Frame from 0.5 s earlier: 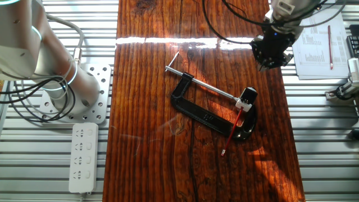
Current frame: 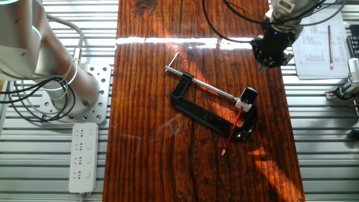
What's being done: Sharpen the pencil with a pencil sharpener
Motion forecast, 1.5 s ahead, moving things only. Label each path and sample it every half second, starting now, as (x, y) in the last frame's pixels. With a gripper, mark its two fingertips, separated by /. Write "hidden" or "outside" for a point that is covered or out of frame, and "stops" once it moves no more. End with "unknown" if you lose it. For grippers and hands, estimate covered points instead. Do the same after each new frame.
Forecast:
gripper: (261, 70)/(261, 70) (261, 68)/(261, 68) (262, 71)/(262, 71) (263, 87)/(263, 87)

